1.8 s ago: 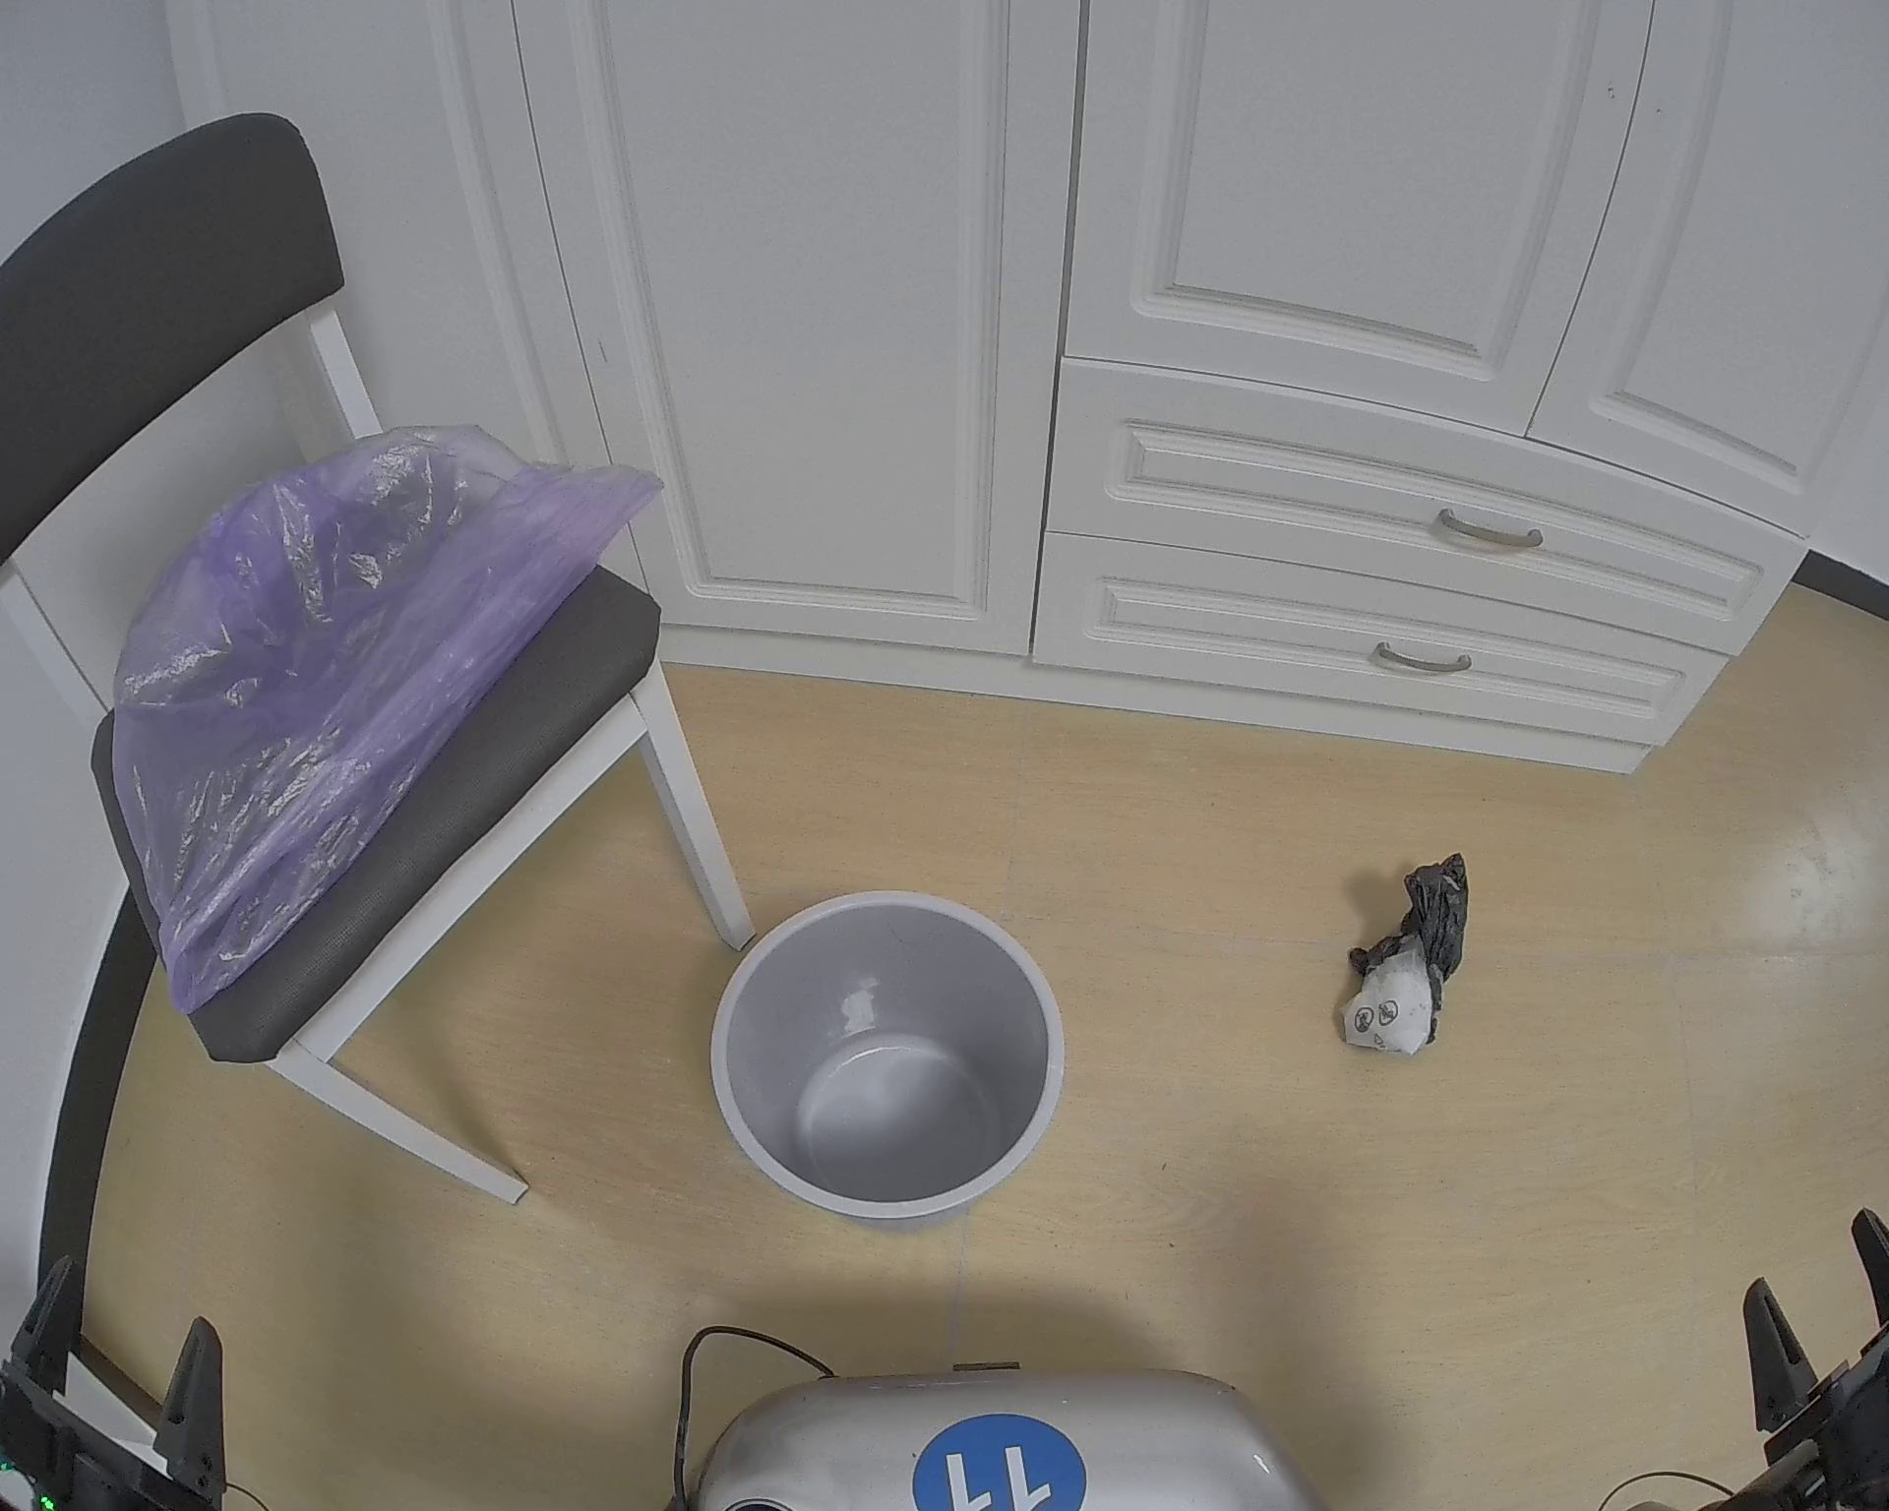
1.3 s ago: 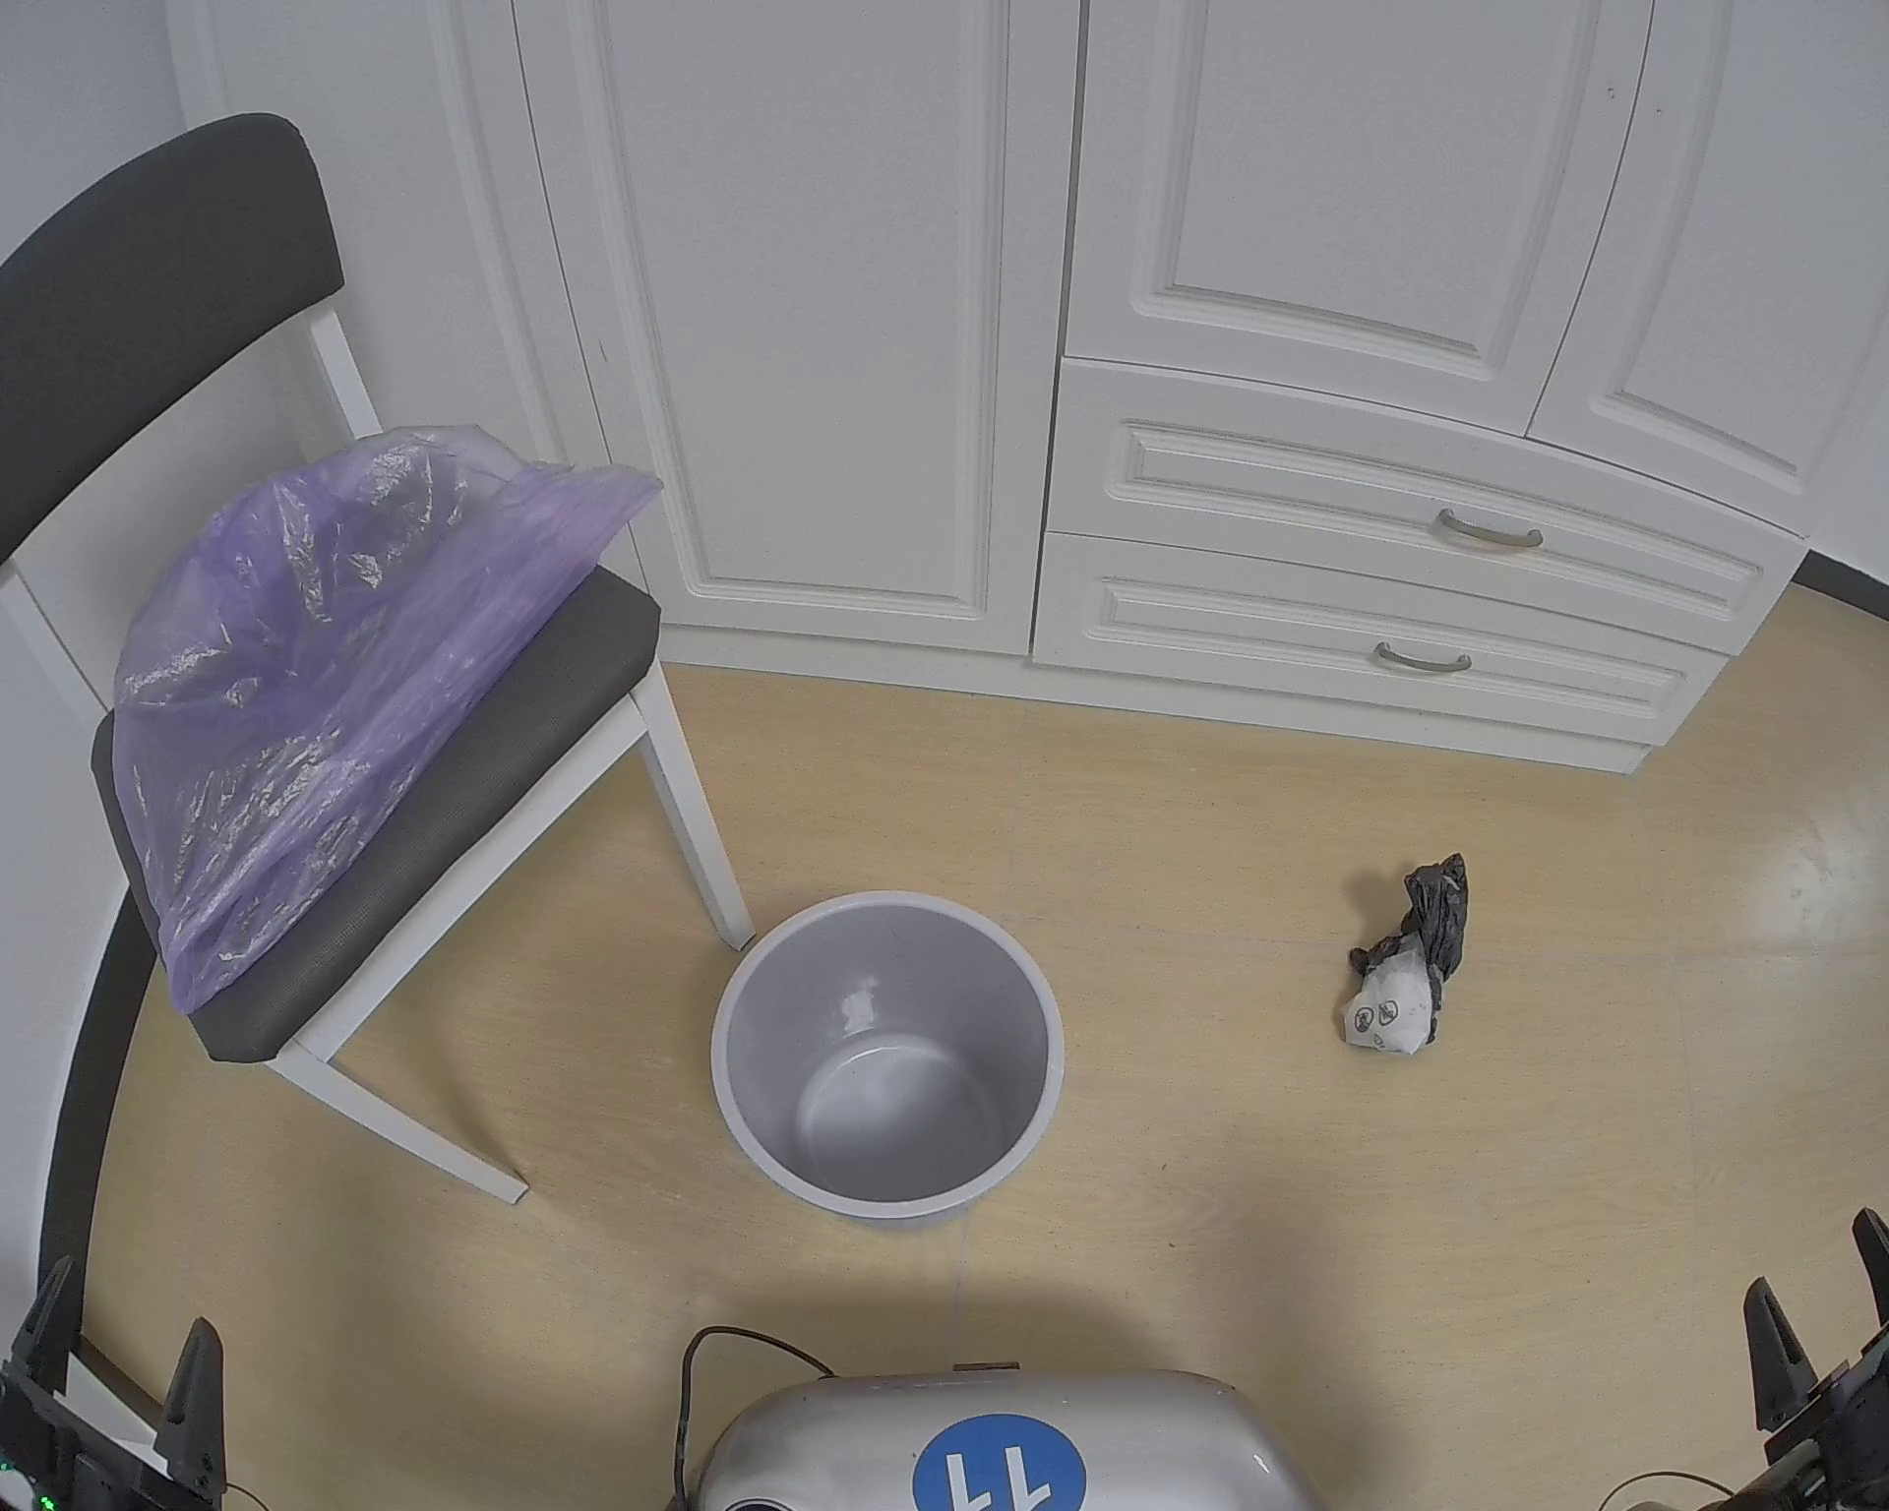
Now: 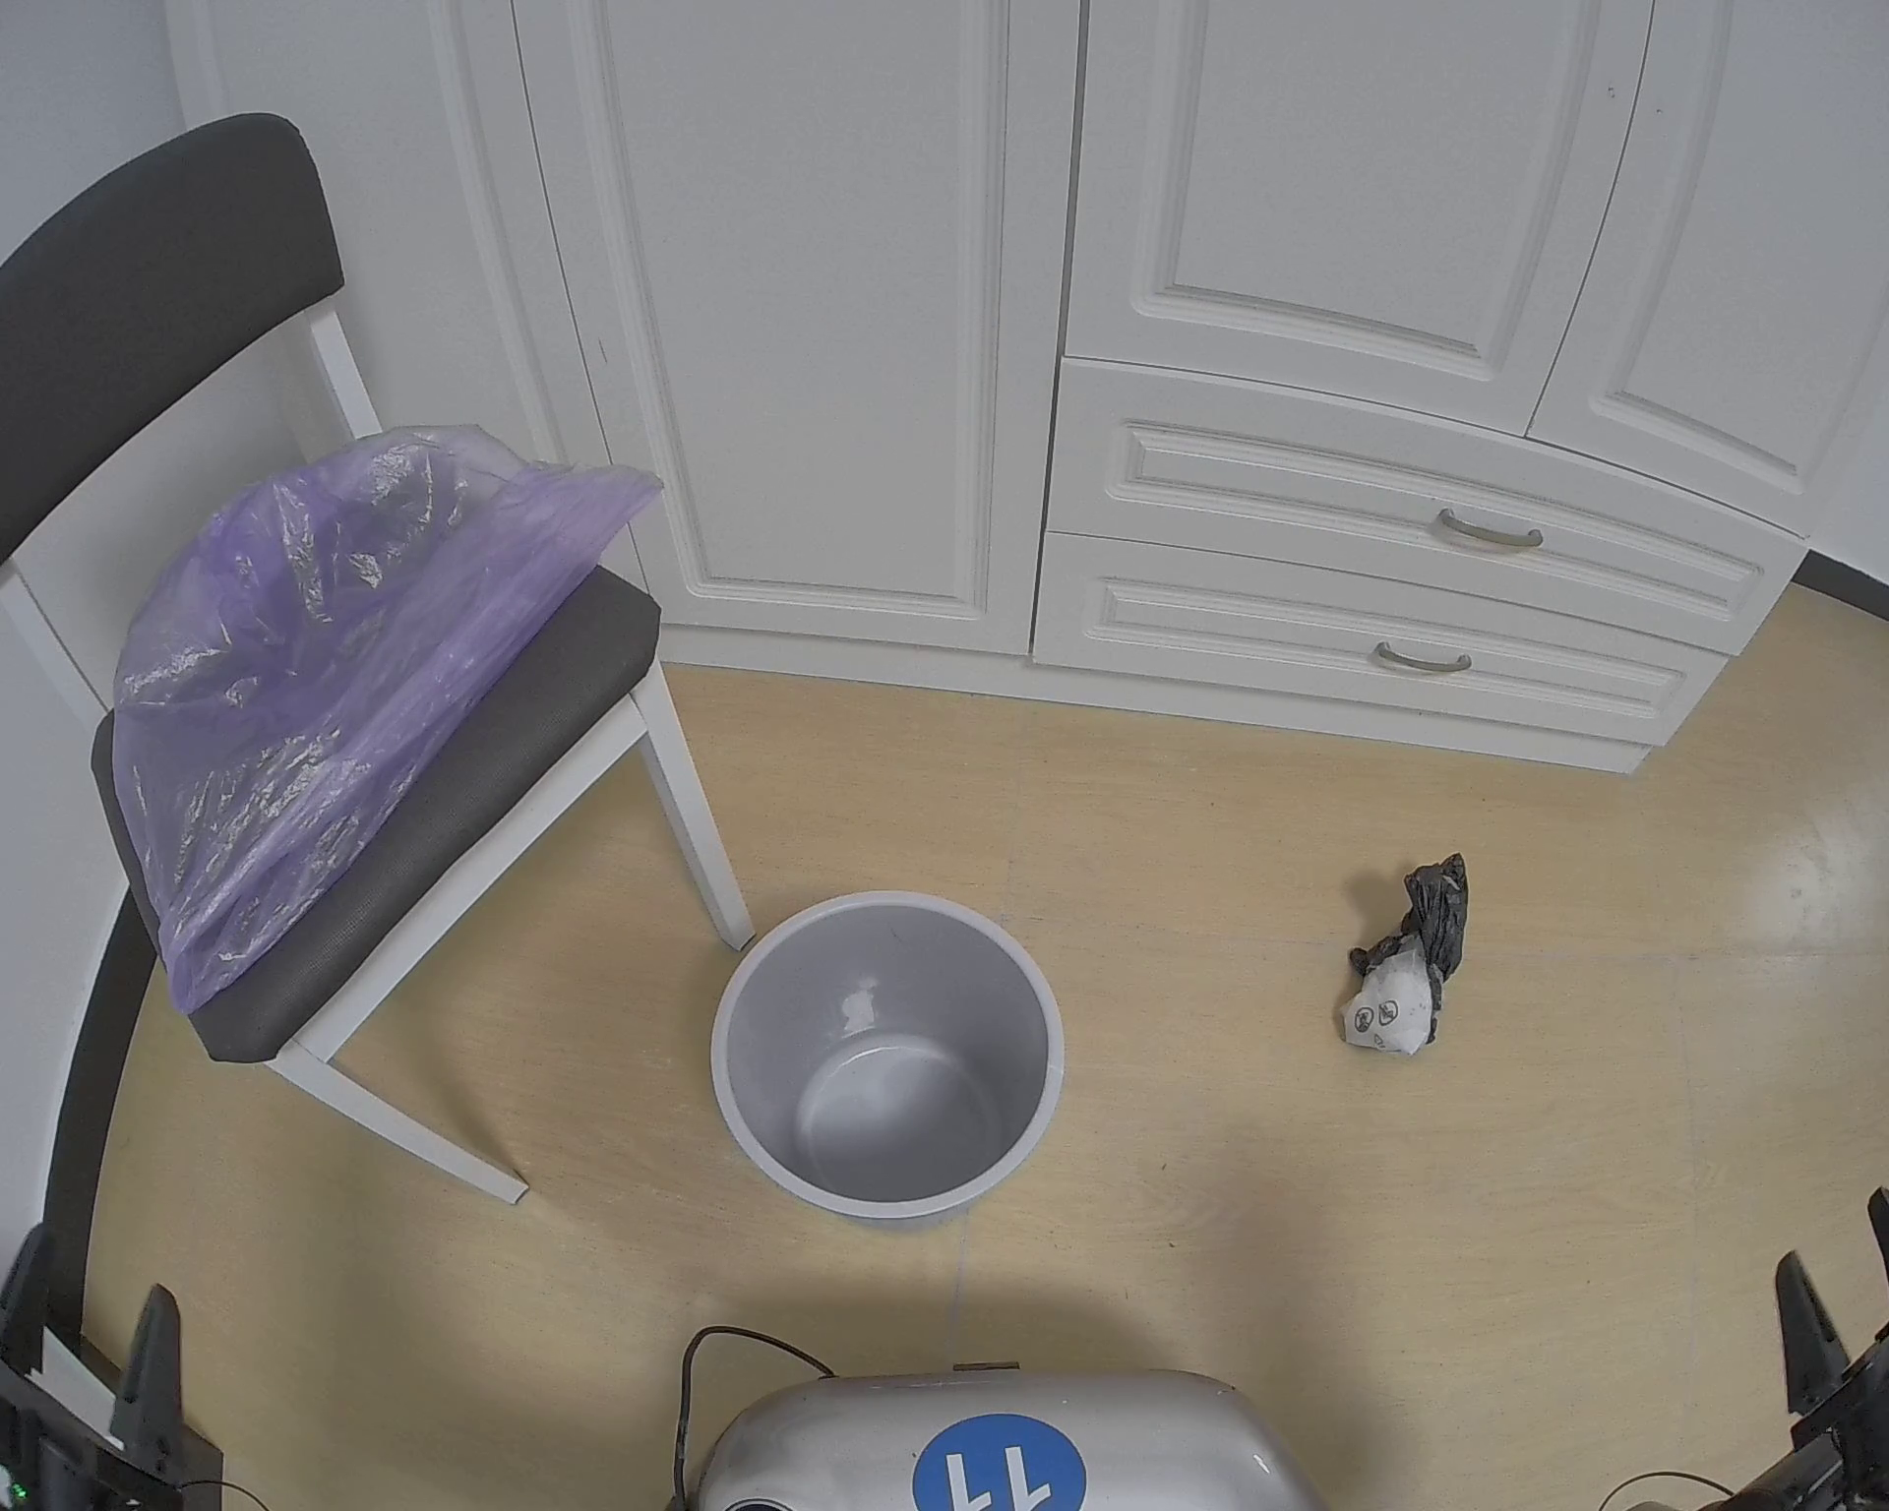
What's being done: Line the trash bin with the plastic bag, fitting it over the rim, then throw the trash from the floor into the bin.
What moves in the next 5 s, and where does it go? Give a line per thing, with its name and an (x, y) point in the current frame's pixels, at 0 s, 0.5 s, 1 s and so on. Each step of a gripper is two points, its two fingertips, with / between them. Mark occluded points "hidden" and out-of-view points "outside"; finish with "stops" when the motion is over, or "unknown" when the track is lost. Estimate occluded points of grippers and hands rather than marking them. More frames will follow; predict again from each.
purple plastic bag: (331, 667) (331, 667) (331, 667) (331, 667) (331, 665) (331, 663) (332, 657) (336, 638) (336, 632) (332, 632) (354, 620)
robot's left gripper: (46, 1231)/(160, 1288) outside/(108, 1198) outside/(112, 1082) (15, 965)/(150, 1035) (64, 953)/(196, 1010) (66, 932)/(195, 972) (51, 901)/(175, 922) outside/(117, 827) outside/(114, 804) (63, 815)/(70, 815) (80, 774)/(87, 775)
robot's right gripper: (1788, 1260)/(1874, 1198) (1832, 1189)/outside (1809, 881)/outside (1684, 749)/(1792, 767) (1646, 784)/(1758, 794) (1640, 794)/(1751, 801) (1634, 775)/(1742, 785) (1622, 770)/(1730, 781) (1616, 775)/(1724, 784) (1615, 775)/(1723, 783) (1619, 731)/(1740, 703)

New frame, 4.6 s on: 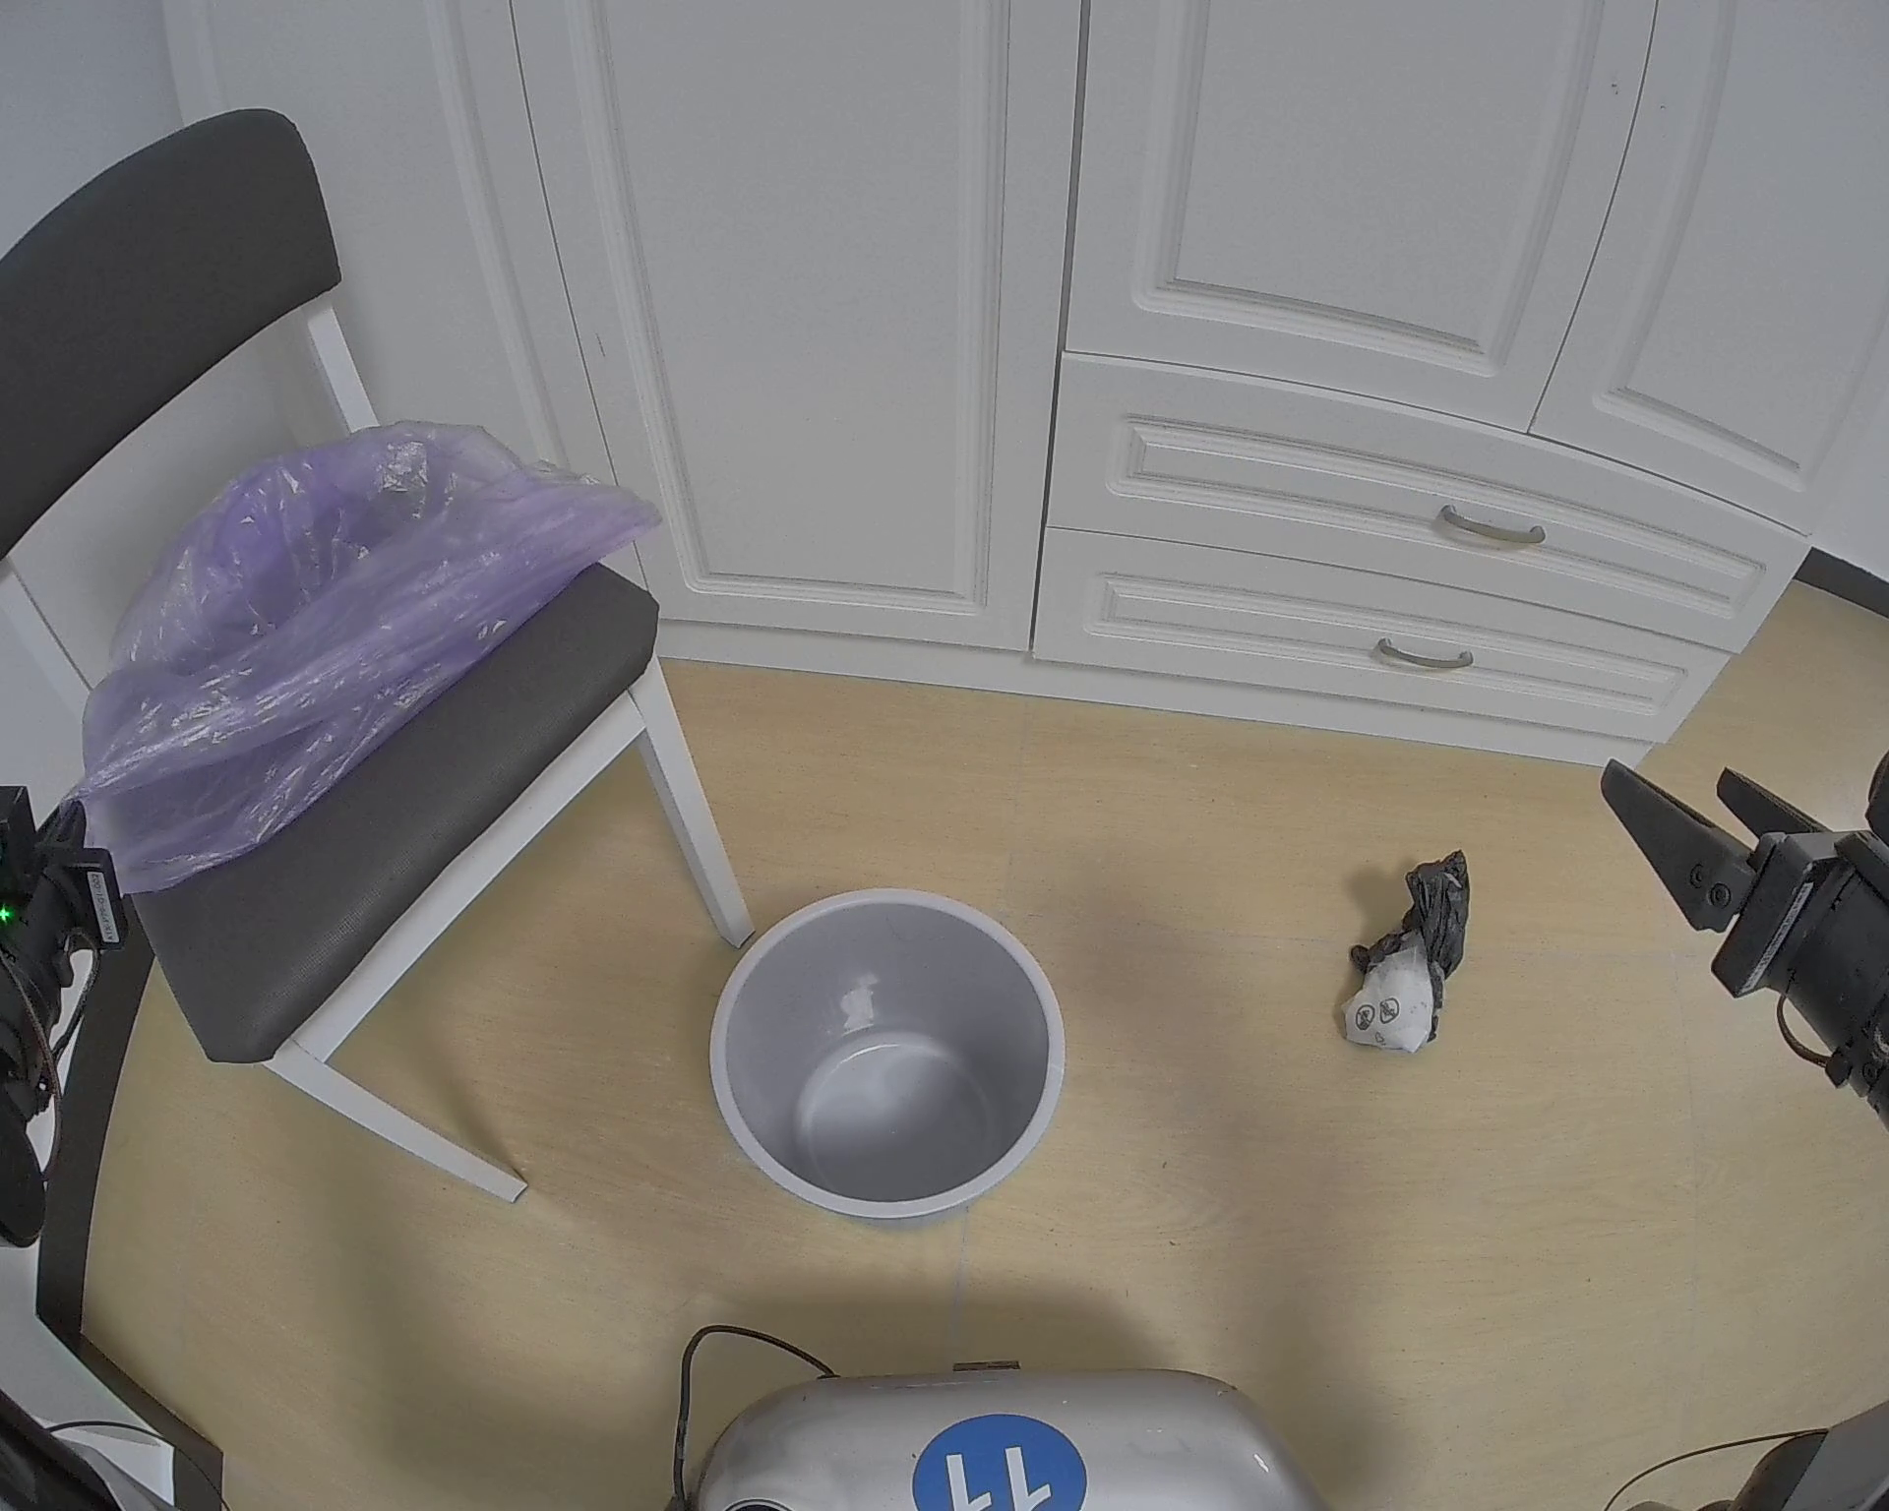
purple plastic bag: (331, 632) (360, 617) (393, 600) (438, 580) (487, 572) (535, 564) (576, 607) (596, 719) (558, 826) (500, 875) (471, 872)
robot's left gripper: (67, 812)/(74, 812) (84, 762)/(91, 763) (173, 623)/(181, 624) (305, 510)/(314, 510) (371, 430)/(382, 429) (403, 370)/(414, 368) (361, 317)/(371, 313) (340, 296)/(349, 293) (321, 274)/(329, 269) (281, 255)/(287, 250) (269, 246)/(274, 240)
robot's right gripper: (1617, 775)/(1725, 781) (1612, 704)/(1735, 670) (1589, 677)/(1714, 623) (1504, 777)/(1636, 720) (1266, 885)/(1426, 818) (1090, 946)/(1263, 891) (994, 958)/(1165, 915) (976, 979)/(1145, 938) (990, 1021)/(1148, 980) (927, 1109)/(1049, 1098) (864, 1218)/(982, 1209)

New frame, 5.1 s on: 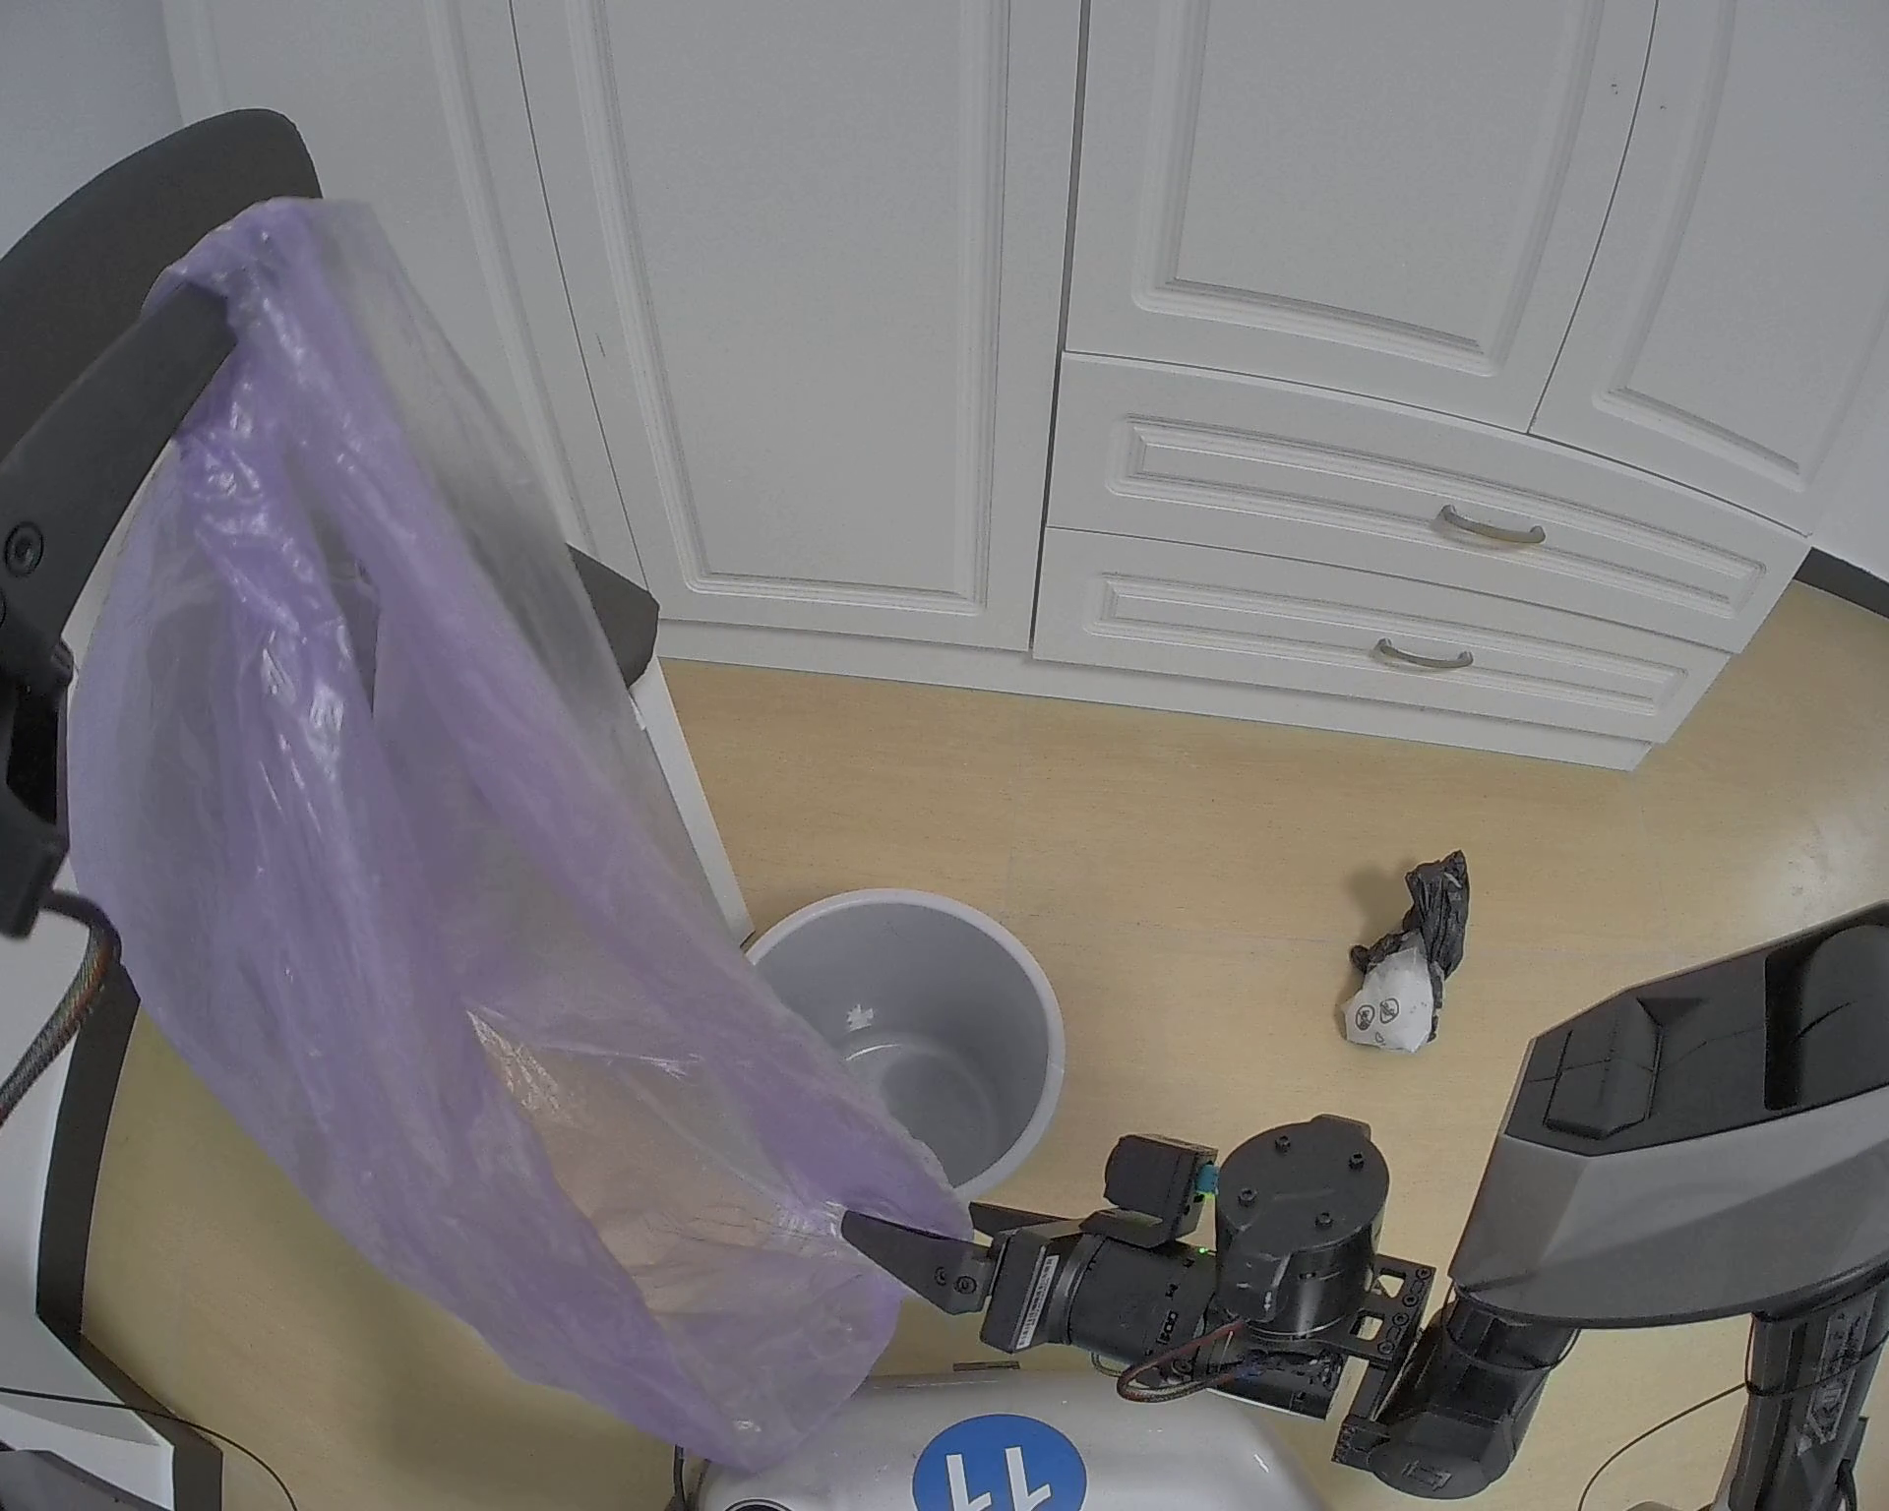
purple plastic bag: (466, 871) (460, 844) (463, 831) (456, 844) (452, 852) (458, 838) (499, 826) (621, 875) (880, 962) (1079, 1012) (1070, 1025)
robot's left gripper: (270, 245)/(275, 239) (280, 246)/(286, 240) (279, 243)/(285, 238) (287, 244)/(294, 239) (295, 250)/(302, 244) (301, 255)/(308, 250) (305, 261)/(312, 256) (368, 355)/(378, 354) (549, 672)/(563, 679) (565, 892)/(577, 900) (513, 831)/(524, 838)
robot's right gripper: (854, 1224)/(974, 1213) (826, 1193)/(957, 1187) (831, 1123)/(961, 1129) (804, 1193)/(936, 1190) (788, 1192)/(919, 1191) (764, 1186)/(898, 1187) (824, 1172)/(846, 1172) (956, 1026)/(964, 1024) (1266, 902)/(1274, 898) (1457, 861)/(1465, 855) (1476, 891)/(1484, 885)

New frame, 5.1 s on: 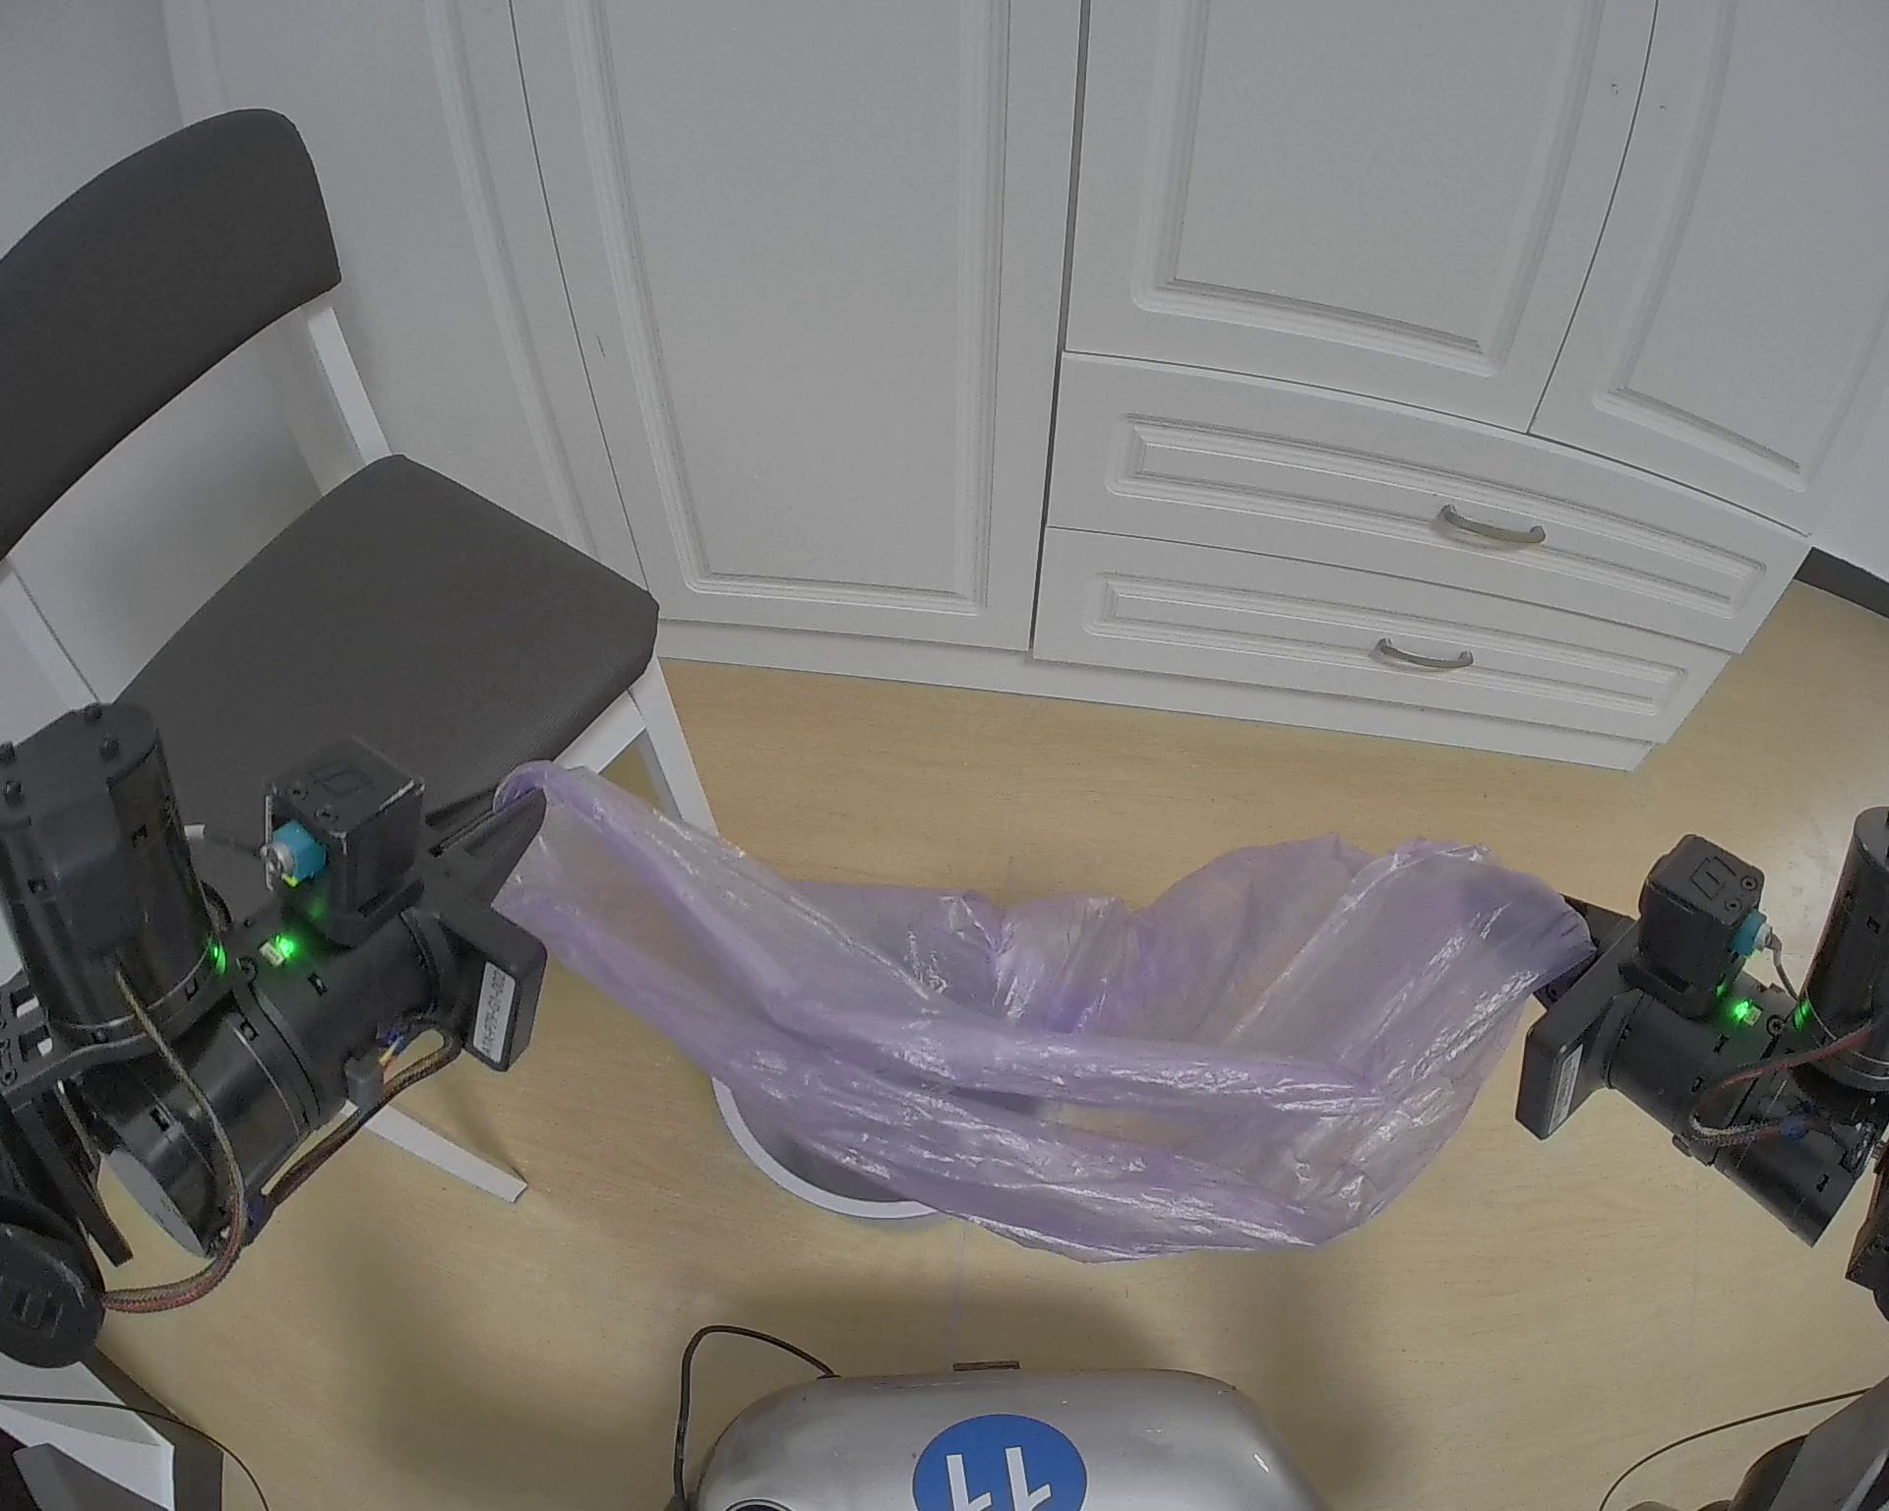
purple plastic bag: (1068, 1027) (1018, 1033) (983, 992) (993, 1000) (1003, 1009) (912, 1021) (895, 1054) (881, 1059) (874, 1047) (897, 1054) (936, 1060)
robot's left gripper: (523, 793)/(534, 800) (463, 858)/(473, 865) (412, 847)/(422, 854) (468, 806)/(479, 813) (590, 771)/(603, 779) (897, 861)/(911, 869) (918, 875)/(930, 881) (911, 906)/(922, 911) (916, 926)/(926, 931) (998, 964)/(1008, 969) (900, 866)/(910, 869)
robot's right gripper: (1475, 897)/(1483, 891) (1448, 947)/(1456, 939) (1476, 961)/(1483, 953) (1444, 936)/(1452, 928) (1358, 859)/(1367, 852) (1108, 999)/(1118, 992) (1011, 1028)/(1020, 1023) (953, 1023)/(962, 1020) (925, 1002)/(933, 1001) (1036, 1057)/(1044, 1054) (1071, 1044)/(1078, 1041)

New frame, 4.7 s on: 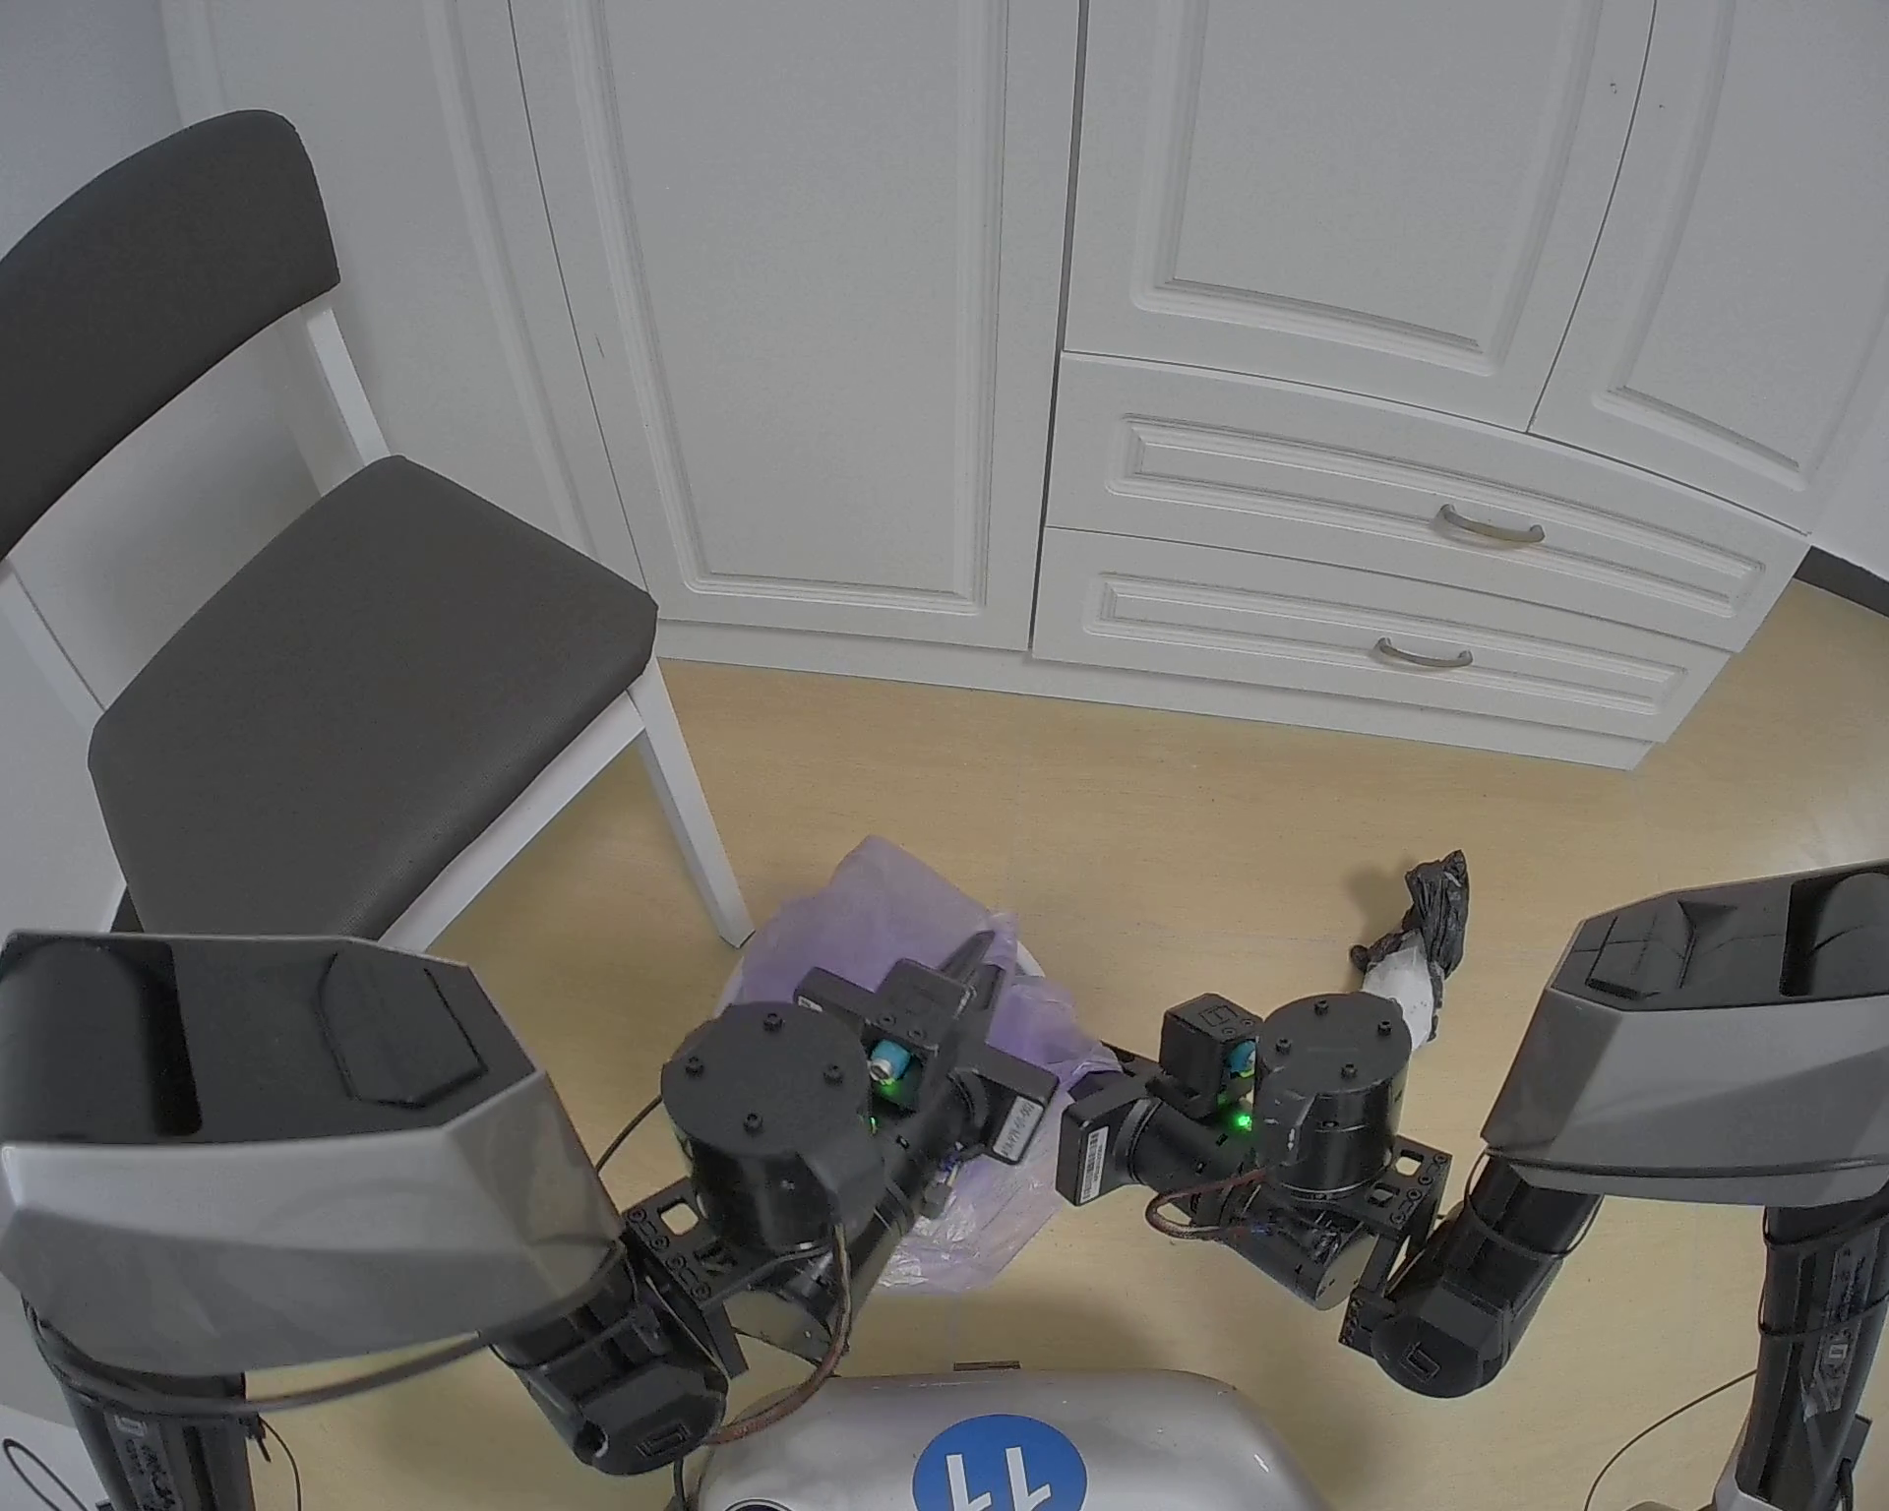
purple plastic bag: (906, 1056) (956, 1062) (1005, 1067) (1018, 1071) (972, 1041) (923, 1023) (903, 1047) (919, 1071) (939, 1086) (939, 1096) (927, 1110)
robot's left gripper: (979, 939)/(989, 943) (848, 837)/(858, 840) (825, 842)/(834, 844) (843, 900)/(851, 902) (774, 905)/(782, 906) (687, 929)/(695, 928) (637, 1041)/(645, 1041) (605, 1124)/(612, 1126) (561, 1138)/(568, 1140) (543, 1139)/(551, 1142) (565, 1175)/(572, 1178)
robot's right gripper: (1043, 1048)/(1051, 1045) (1125, 1050)/(1132, 1047) (1242, 1015)/(1249, 1011) (1273, 1002)/(1280, 999) (1137, 932)/(1144, 931) (1046, 794)/(1053, 795) (1064, 881)/(1070, 882) (1201, 992)/(1207, 989) (1268, 1009)/(1274, 1005) (1295, 1013)/(1300, 1008) (1266, 1066)/(1272, 1061)

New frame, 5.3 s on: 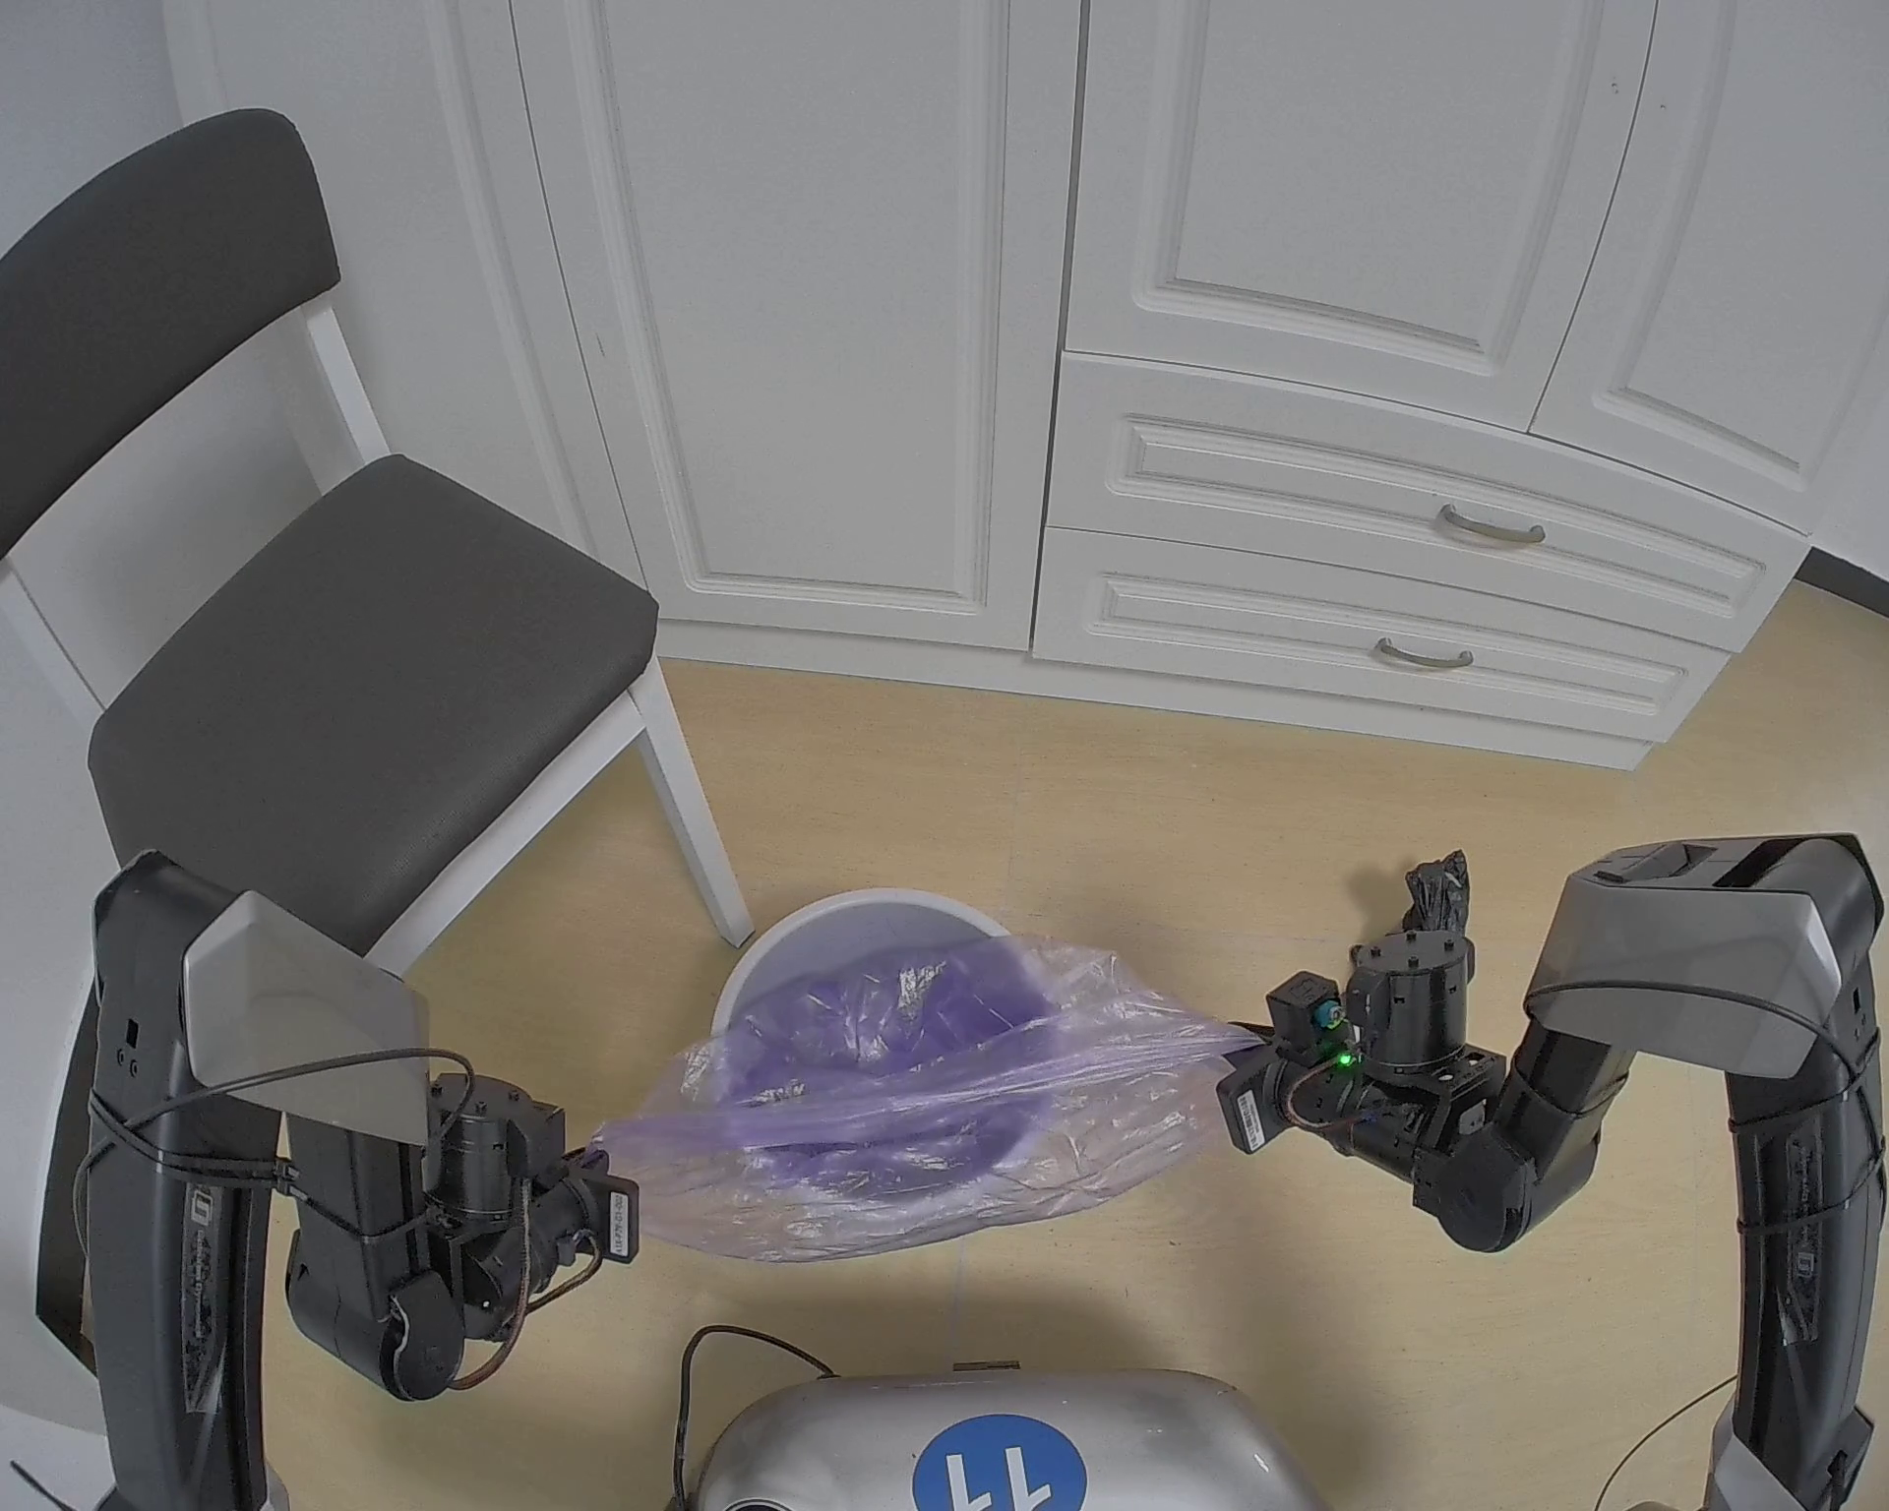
purple plastic bag: (924, 1101) (929, 1096) (930, 1095) (928, 1097) (925, 1099) (922, 1103) (915, 1113) (915, 1116) (915, 1116) (903, 1048) (897, 1015)
robot's left gripper: (593, 1157)/(601, 1159) (607, 1131)/(614, 1132) (606, 1130)/(613, 1131) (601, 1143)/(608, 1144) (642, 1132)/(650, 1134) (592, 1125)/(731, 1148) (569, 1101)/(714, 1146) (555, 1074)/(700, 1116) (547, 1062)/(692, 1100) (544, 1042)/(689, 1076) (543, 1031)/(688, 1063)
robot's right gripper: (1221, 1037)/(1227, 1033) (1195, 1050)/(1246, 1014) (1199, 1100)/(1263, 1011) (1282, 1007)/(1335, 936) (1138, 948)/(1256, 872) (987, 1134)/(1077, 994) (908, 1147)/(963, 990) (908, 1169)/(959, 1022) (933, 1082)/(936, 1074) (873, 871)/(879, 865) (854, 802)/(860, 799)

